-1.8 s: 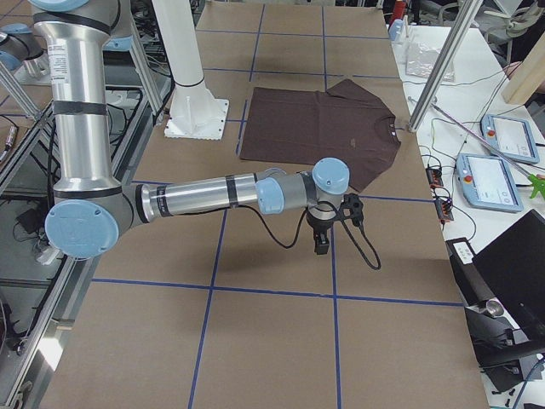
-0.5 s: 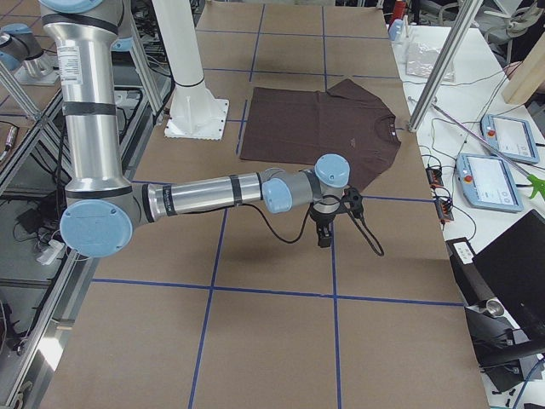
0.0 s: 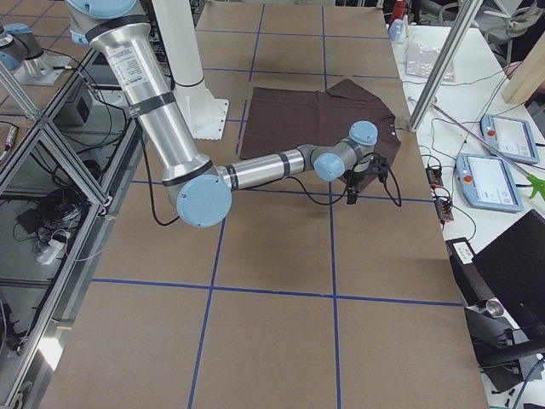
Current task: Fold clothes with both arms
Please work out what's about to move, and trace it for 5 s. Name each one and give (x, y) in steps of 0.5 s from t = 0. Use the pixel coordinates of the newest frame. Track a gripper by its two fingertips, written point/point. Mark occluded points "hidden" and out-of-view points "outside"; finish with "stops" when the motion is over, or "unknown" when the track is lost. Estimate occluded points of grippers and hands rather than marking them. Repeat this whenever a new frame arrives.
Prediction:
robot's left gripper: outside outside outside/(310, 0) outside/(309, 0) outside outside outside outside outside (330, 17)/(327, 21) (340, 44)/(339, 51)
robot's right gripper: (346, 185)/(347, 205) (363, 176)/(360, 193) (362, 179)/(358, 194) (359, 183)/(356, 195) (358, 189)/(357, 191) (360, 170)/(360, 170) (358, 151)/(358, 151) (360, 145)/(359, 146) (357, 133)/(354, 143) (348, 131)/(342, 149) (337, 139)/(331, 158)

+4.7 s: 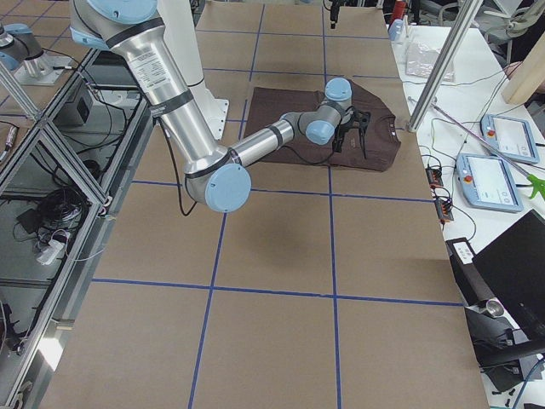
robot's left gripper: (335, 27)/(332, 33) (341, 54)/(340, 61) (343, 72)/(343, 79) (344, 77)/(345, 83) (346, 78)/(346, 83) (346, 79)/(346, 83) (350, 82)/(350, 82) (354, 88)/(354, 88) (350, 96)/(351, 96) (346, 91)/(348, 97) (322, 77)/(325, 82)
robot's right gripper: (344, 133)/(338, 152) (336, 140)/(329, 160) (332, 141)/(326, 161) (332, 143)/(325, 163) (331, 146)/(325, 165) (330, 147)/(324, 167) (330, 147)/(324, 167) (330, 145)/(324, 165) (330, 145)/(324, 165) (323, 140)/(317, 160) (287, 124)/(280, 141)

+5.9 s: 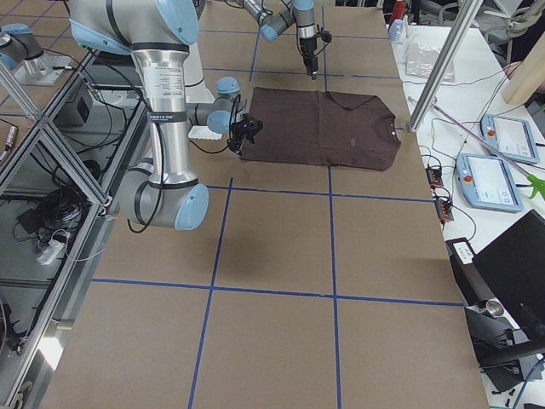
robot's left gripper: (308, 78)/(312, 81) (306, 79)/(310, 83) (305, 80)/(309, 84) (293, 80)/(296, 83) (261, 81)/(264, 86) (254, 85)/(257, 90) (254, 86)/(256, 91) (254, 89)/(255, 91) (254, 89)/(254, 89) (239, 83)/(239, 83) (229, 78)/(229, 78)
robot's right gripper: (250, 146)/(239, 156) (247, 151)/(236, 161) (244, 155)/(240, 159) (245, 151)/(244, 151) (245, 149)/(244, 149) (245, 149)/(244, 149) (244, 149)/(244, 149) (245, 149)/(244, 150) (245, 149)/(244, 150) (232, 149)/(231, 150) (229, 142)/(229, 142)

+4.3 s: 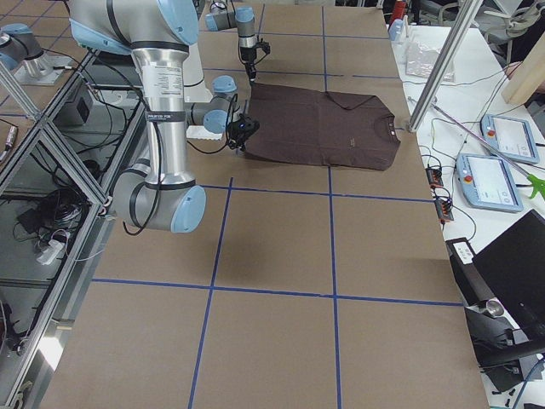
dark brown T-shirt: (318, 128) (315, 128) (312, 129) (317, 129) (326, 129) stops
robot's left gripper: (249, 86)/(249, 86) (228, 80)/(228, 80) (247, 77)/(247, 77) (297, 78)/(297, 78) (329, 80)/(329, 80) (337, 83)/(337, 83) (342, 84)/(343, 85) (342, 80)/(345, 82) (336, 78)/(340, 80) stops
robot's right gripper: (241, 151)/(240, 152) (224, 145)/(223, 145) (250, 139)/(249, 139) (301, 146)/(301, 146) (339, 150)/(339, 150) (352, 152)/(351, 152) (353, 156)/(353, 156) (354, 143)/(350, 150) (318, 151)/(311, 161) (303, 156)/(294, 166) (300, 159)/(292, 167)

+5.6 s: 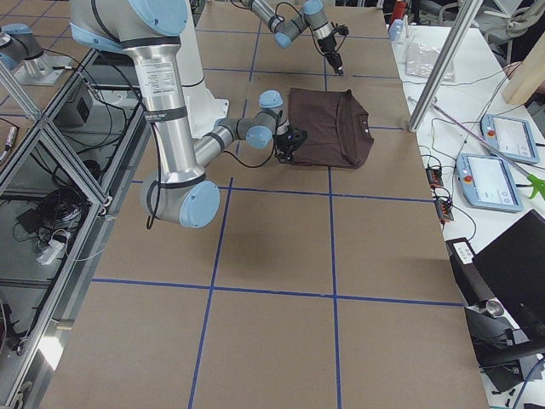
dark brown T-shirt: (328, 129) (314, 135) (297, 139) (280, 143) (266, 146) (266, 146) (266, 146) (267, 145) (270, 144) (285, 137) (303, 128)
robot's left gripper: (337, 74)/(340, 75) (336, 70)/(340, 72) (326, 69)/(329, 70) (307, 82)/(310, 83) (281, 92)/(284, 95) (271, 96)/(273, 100) (270, 99)/(273, 102) (271, 101)/(272, 102) (285, 94)/(285, 94) (322, 87)/(322, 87) (351, 97)/(351, 97)
robot's right gripper: (292, 161)/(292, 161) (252, 152)/(251, 152) (206, 144)/(204, 147) (227, 132)/(217, 146) (247, 124)/(236, 141) (249, 124)/(238, 140) (249, 125)/(238, 141) (249, 126)/(238, 142) (250, 124)/(238, 140) (255, 117)/(243, 133) (263, 111)/(253, 128)

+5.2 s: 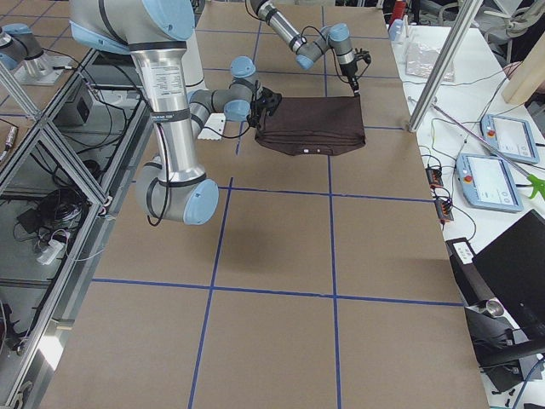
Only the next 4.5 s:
robot's left gripper: (355, 97)/(355, 97) (359, 94)/(360, 96) (353, 87)/(356, 92) (351, 86)/(354, 91) stops
robot's right gripper: (268, 110)/(258, 127) (274, 113)/(266, 129) (275, 115)/(273, 130) (268, 120)/(269, 130) (266, 125)/(267, 133) (266, 129)/(266, 129) (264, 136)/(264, 136) (262, 134)/(263, 140) (267, 125)/(263, 140) (269, 131)/(260, 143)

